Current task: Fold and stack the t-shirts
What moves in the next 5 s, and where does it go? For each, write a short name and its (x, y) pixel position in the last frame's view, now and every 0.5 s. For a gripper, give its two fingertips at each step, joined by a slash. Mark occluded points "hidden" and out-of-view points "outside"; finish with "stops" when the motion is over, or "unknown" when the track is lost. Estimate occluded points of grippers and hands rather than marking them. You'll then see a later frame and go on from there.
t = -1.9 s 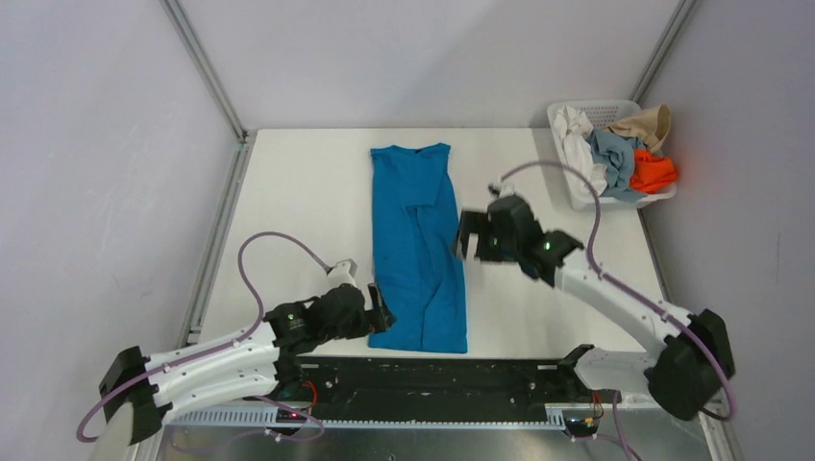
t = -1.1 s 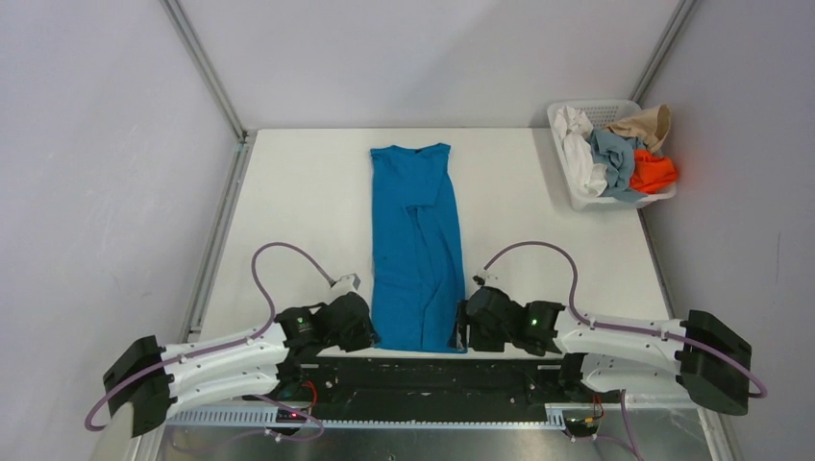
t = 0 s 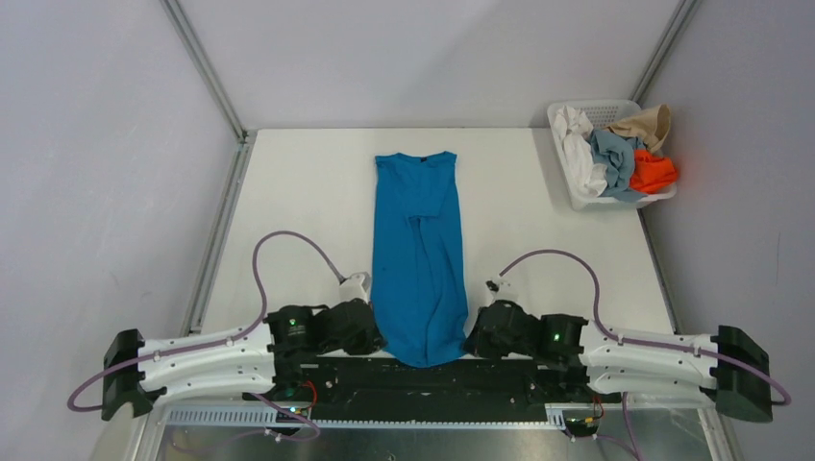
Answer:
blue t-shirt: (418, 259) (418, 239) (418, 224) (418, 219) (419, 218) (419, 218) (419, 218) (419, 218) (423, 245) (426, 259) (426, 241)
robot's left gripper: (385, 341)/(385, 341) (375, 277)/(375, 277) (378, 235)/(378, 235) (380, 222)/(380, 222) (361, 217)/(392, 208) (345, 268)/(377, 257) (358, 277)/(383, 266) (382, 270)/(386, 268) (380, 301)/(380, 301) (389, 291)/(389, 291) (382, 231)/(382, 231)
robot's right gripper: (463, 347)/(463, 347) (456, 287)/(456, 287) (457, 239)/(457, 239) (458, 223)/(458, 223) (449, 204)/(474, 212) (424, 237)/(455, 236) (457, 270)/(478, 276) (460, 272)/(461, 273) (458, 310)/(458, 310) (464, 307)/(464, 307) (471, 247)/(471, 247)

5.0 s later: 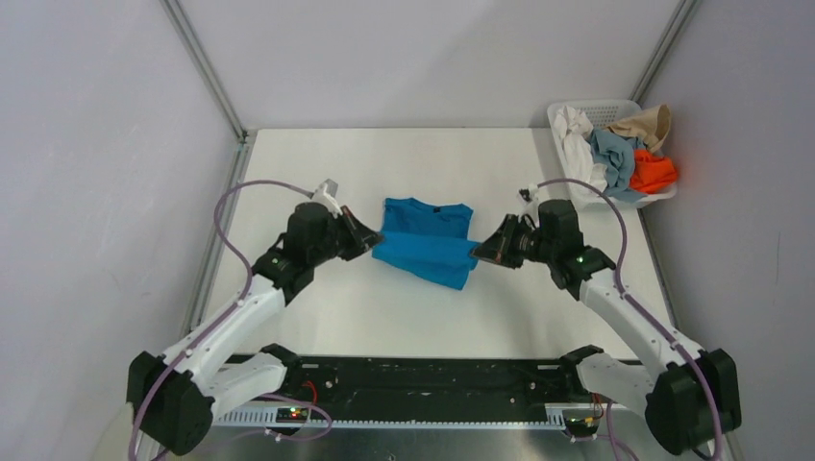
blue t-shirt: (427, 242) (424, 233) (422, 226) (425, 222) (426, 225) (428, 228) (428, 227) (427, 227) (423, 225) (354, 196) (304, 175)
robot's left gripper: (382, 237)/(382, 237) (381, 205)/(381, 205) (390, 183)/(392, 182) (378, 177)/(401, 159) (427, 170)/(448, 157) (413, 188)/(430, 169) (377, 173)/(400, 155) (380, 219)/(401, 208) (391, 220)/(391, 220) (319, 185)/(319, 185) (267, 164)/(267, 164)
robot's right gripper: (472, 253)/(472, 253) (466, 222)/(466, 222) (469, 200)/(469, 200) (471, 172)/(489, 190) (438, 187)/(457, 203) (448, 193)/(466, 210) (473, 185)/(497, 200) (491, 250)/(521, 264) (507, 241)/(536, 257) (516, 241)/(545, 257) (519, 243)/(549, 260)

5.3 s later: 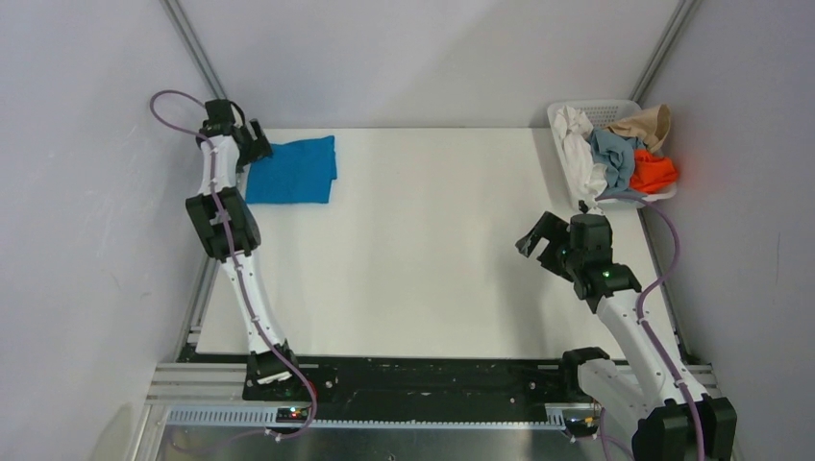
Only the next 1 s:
robot's left gripper: (245, 169)/(271, 156) (267, 142)/(301, 127) (315, 255)/(349, 246)

